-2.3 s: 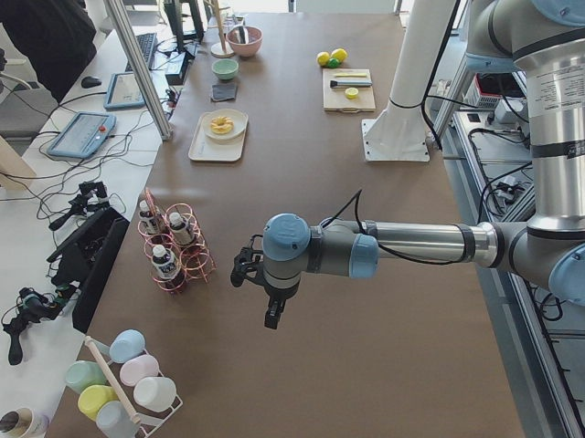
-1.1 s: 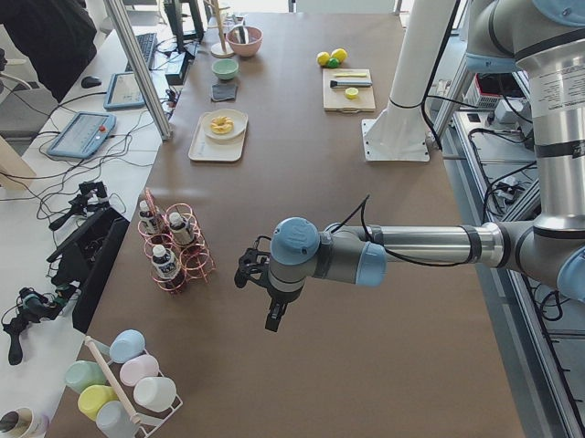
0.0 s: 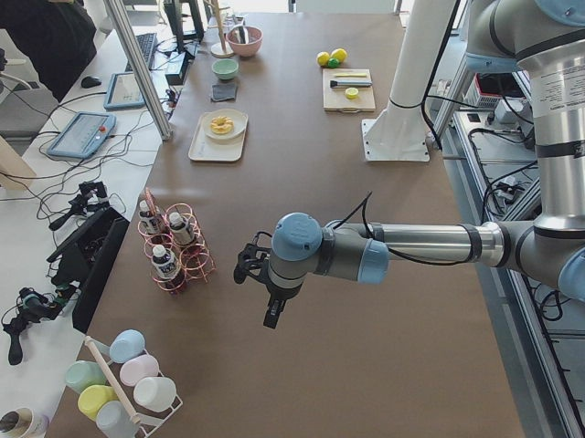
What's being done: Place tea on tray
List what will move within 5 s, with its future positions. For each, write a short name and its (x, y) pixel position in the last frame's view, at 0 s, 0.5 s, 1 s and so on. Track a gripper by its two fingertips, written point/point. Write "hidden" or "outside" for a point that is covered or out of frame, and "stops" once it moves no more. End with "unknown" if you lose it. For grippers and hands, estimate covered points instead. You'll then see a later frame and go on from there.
robot's left gripper: (271, 321)/(283, 288) (271, 323)/(282, 290) (271, 323)/(282, 290) (272, 324)/(284, 291) (270, 316)/(282, 283) (242, 286)/(264, 261) (228, 256)/(250, 232) (222, 225)/(235, 199) (208, 225)/(217, 200) (190, 231)/(198, 207) (181, 222)/(190, 199)

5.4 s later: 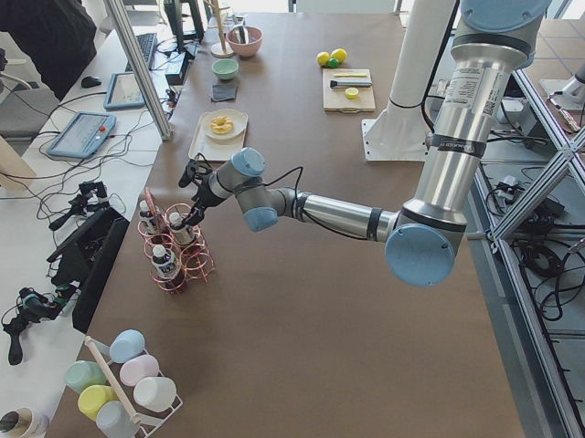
tea bottle with white cap: (182, 231) (182, 231) (182, 231) (182, 231) (182, 231) (182, 230) (182, 228) (183, 226) (183, 214) (183, 196) (190, 179)
robot's left gripper: (184, 223)/(193, 203) (180, 226)/(191, 205) (173, 228)/(185, 207) (168, 226)/(179, 207) (169, 223)/(176, 211) (170, 220)/(175, 213) (168, 218)/(172, 210) (168, 211)/(172, 202) (164, 201)/(168, 192) (161, 181)/(165, 172) (172, 158)/(174, 149)

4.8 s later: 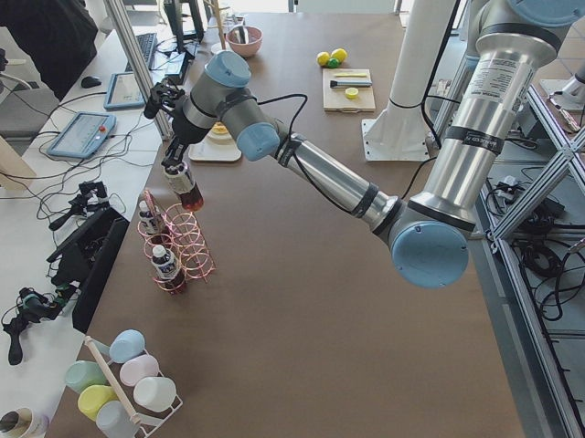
tea bottle with white cap: (183, 185) (199, 171) (219, 154) (241, 135) (262, 115) (272, 112) (278, 114) (283, 116) stops
robot's left gripper: (165, 167)/(168, 158) (187, 150)/(189, 142) (223, 124)/(223, 117) (244, 104)/(243, 98) (261, 94)/(260, 89) (270, 90)/(269, 85) (273, 89)/(272, 85) (279, 95)/(278, 92) stops

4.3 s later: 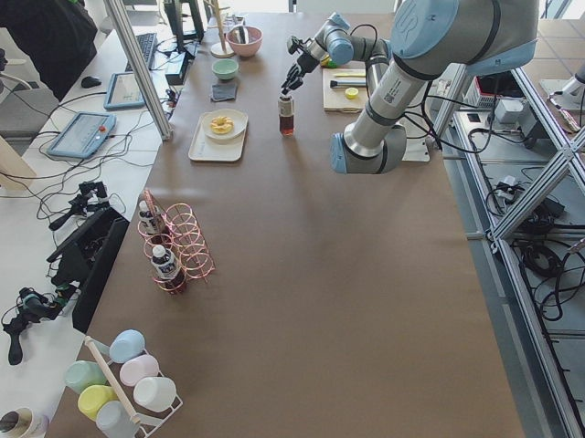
robot's left gripper: (282, 95)/(282, 91) (282, 96)/(282, 92) (284, 98)/(283, 90) (284, 94)/(284, 82) (275, 88)/(276, 76) (252, 101)/(254, 89) (221, 134)/(228, 121) (199, 182)/(210, 165) (199, 229)/(212, 207) (215, 261)/(231, 233) (230, 289)/(247, 258)
robot's right gripper: (292, 7)/outside (292, 7)/outside (292, 7)/outside (290, 5)/outside (285, 4)/outside (281, 4)/outside (270, 7)/(269, 1) (257, 31)/(256, 26) (262, 57)/(261, 50) (269, 68)/(269, 60) (278, 79)/(280, 69)

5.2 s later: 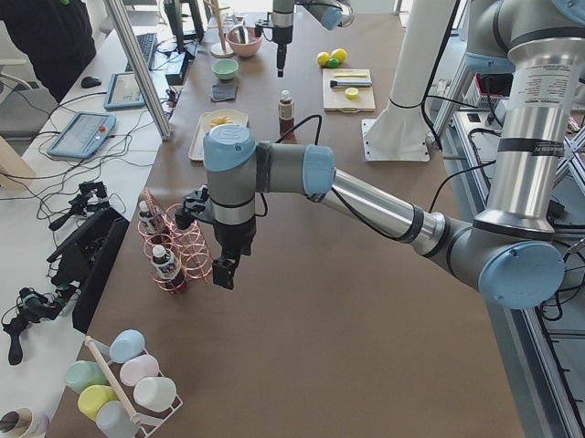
tea bottle with white cap: (286, 116) (286, 116) (286, 116) (286, 116) (286, 116) (286, 116) (286, 116) (286, 116) (282, 115) (274, 113) (264, 111)
robot's left gripper: (237, 302)/(254, 269) (266, 326)/(278, 289) (287, 361)/(298, 322) (283, 363)/(295, 325) (275, 360)/(290, 323) (265, 346)/(281, 312) (264, 342)/(279, 308) (260, 339)/(275, 305) (252, 330)/(265, 296) (251, 315)/(263, 283) (255, 302)/(265, 271)
robot's right gripper: (281, 84)/(284, 74) (287, 94)/(290, 83) (288, 97)/(291, 86) (286, 103)/(288, 92) (284, 101)/(287, 90) (283, 100)/(286, 90) (282, 101)/(285, 91) (281, 100)/(283, 94) (278, 97)/(279, 93) (272, 94)/(273, 90) (257, 93)/(258, 89)

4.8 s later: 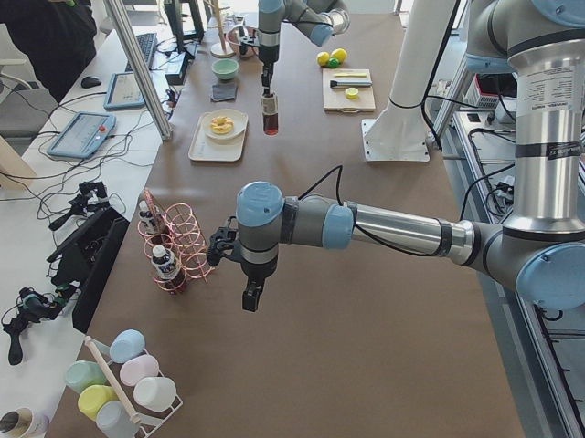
tea bottle with white cap: (270, 112) (258, 110) (246, 109) (235, 115) (225, 122) (217, 127) (216, 129) (215, 131) stops
robot's left gripper: (253, 308)/(264, 277) (258, 297)/(267, 266) (268, 298)/(276, 268) (273, 303)/(280, 272) (274, 306)/(281, 276) (273, 307)/(280, 277) (272, 309)/(278, 278) (271, 309)/(278, 279) (266, 311)/(273, 280) stops
robot's right gripper: (265, 94)/(266, 90) (248, 92)/(250, 88) (239, 90)/(240, 86) (229, 95)/(231, 91) (217, 104)/(219, 99) (208, 110)/(210, 105) (208, 112)/(210, 107) (207, 114)/(209, 109) (207, 115)/(209, 110) (206, 116)/(209, 107) (204, 114)/(208, 101)

